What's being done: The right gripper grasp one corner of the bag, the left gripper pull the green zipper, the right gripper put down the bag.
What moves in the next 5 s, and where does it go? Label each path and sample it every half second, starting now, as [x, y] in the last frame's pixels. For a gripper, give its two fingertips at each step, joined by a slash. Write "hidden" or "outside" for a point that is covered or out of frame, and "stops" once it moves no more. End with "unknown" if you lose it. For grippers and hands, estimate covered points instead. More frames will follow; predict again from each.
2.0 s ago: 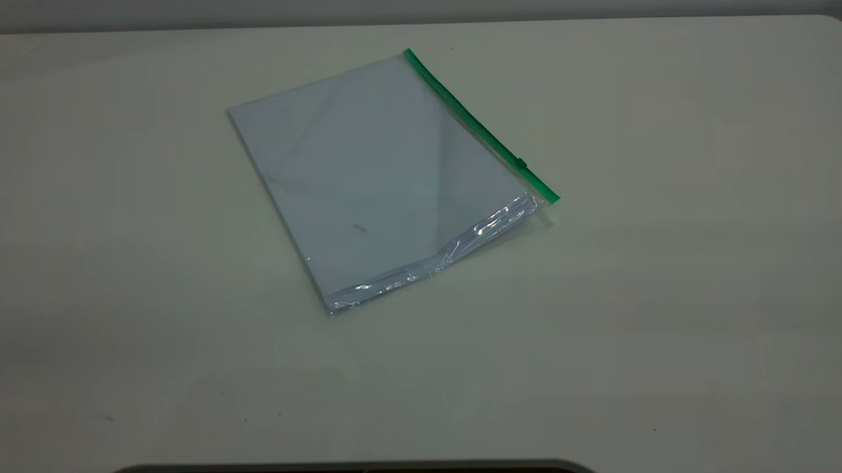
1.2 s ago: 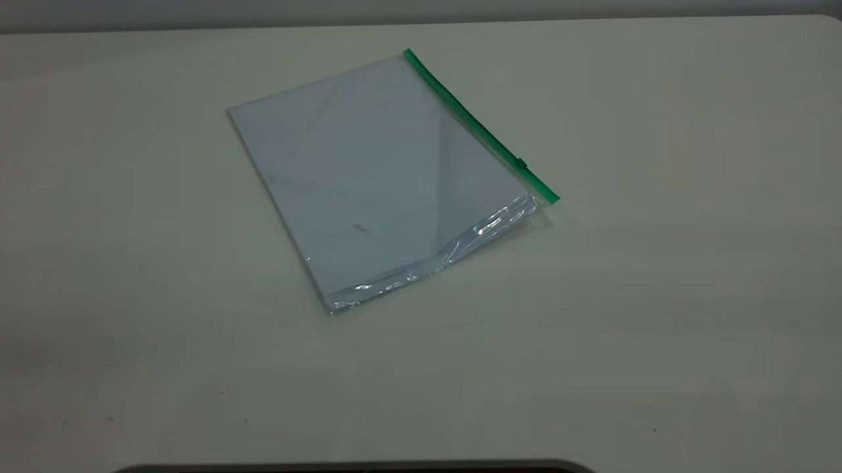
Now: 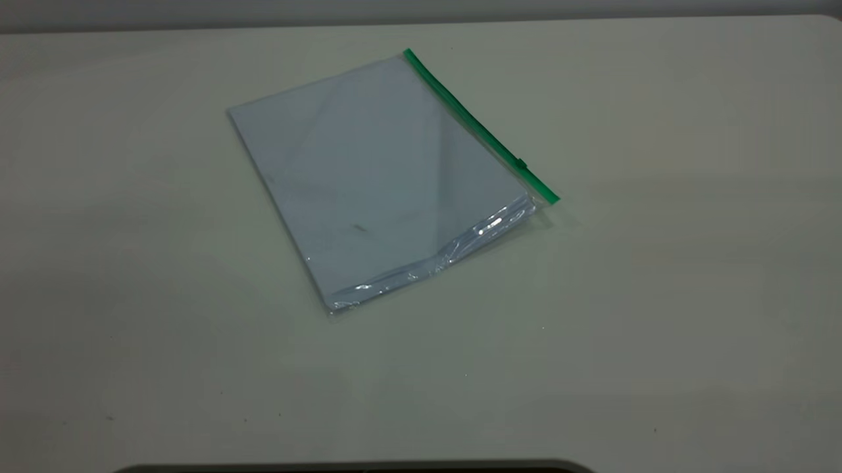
clear plastic bag with green zipper: [382, 181] [382, 181] [382, 181] [382, 181] [380, 181] [377, 180] [382, 200] [404, 251] [388, 178] [372, 193] [366, 192]
green zipper slider: [521, 163] [521, 163] [521, 163] [521, 163] [518, 159] [511, 152] [515, 156] [532, 157] [462, 36] [433, 44] [432, 46]
robot's left gripper: outside outside outside outside outside outside outside outside outside outside/[445, 2] [454, 9]/[467, 33]
robot's right gripper: outside outside [669, 86]/[708, 102] [569, 148]/[596, 169] [542, 188]/[568, 209] [497, 193]/[517, 206] [491, 212]/[493, 213] [573, 184]/[575, 183] [486, 79]/[488, 79] [473, 93]/[474, 92] [467, 89]/[469, 89]

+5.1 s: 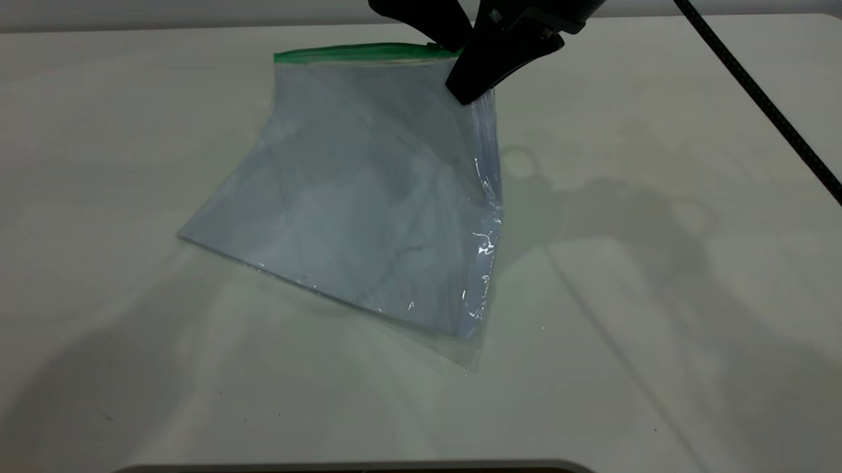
clear plastic bag with green zipper: [366, 192] [364, 188] [364, 188] [364, 187] [389, 169] [402, 164] [414, 159] [422, 157] [424, 161] [428, 187] [385, 221]
green zipper slider: [433, 46] [426, 34] [428, 37] [430, 39] [441, 29] [391, 40] [341, 50] [289, 68] [243, 92] [297, 115] [262, 126]
robot's left gripper: [454, 10]/[467, 33] outside [439, 22]/[448, 37] [444, 28]/[448, 34] [448, 18]/[450, 21] [434, 9]/[436, 13] [352, 35]/[354, 38] [276, 60]/[278, 62] [234, 78]/[237, 81] outside outside
robot's right gripper: [467, 88]/[469, 87] [469, 84]/[470, 83] [469, 83]/[471, 82] [470, 81]/[471, 81] [499, 56]/[501, 56] [528, 20]/[529, 20] [526, 3]/[528, 3] [526, 1]/[528, 1] outside/[533, 0] [522, 51]/[524, 52] [489, 84]/[507, 78]

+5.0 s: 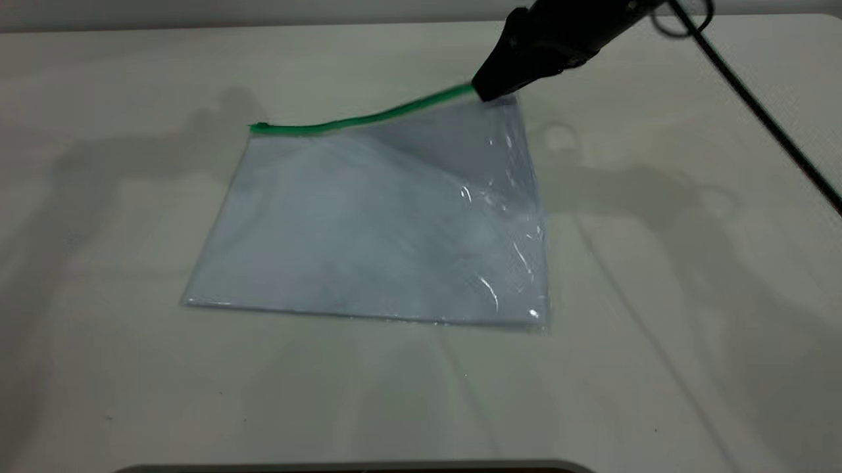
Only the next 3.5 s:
robot's right gripper: [488, 88]/[502, 83] outside outside outside outside outside outside outside

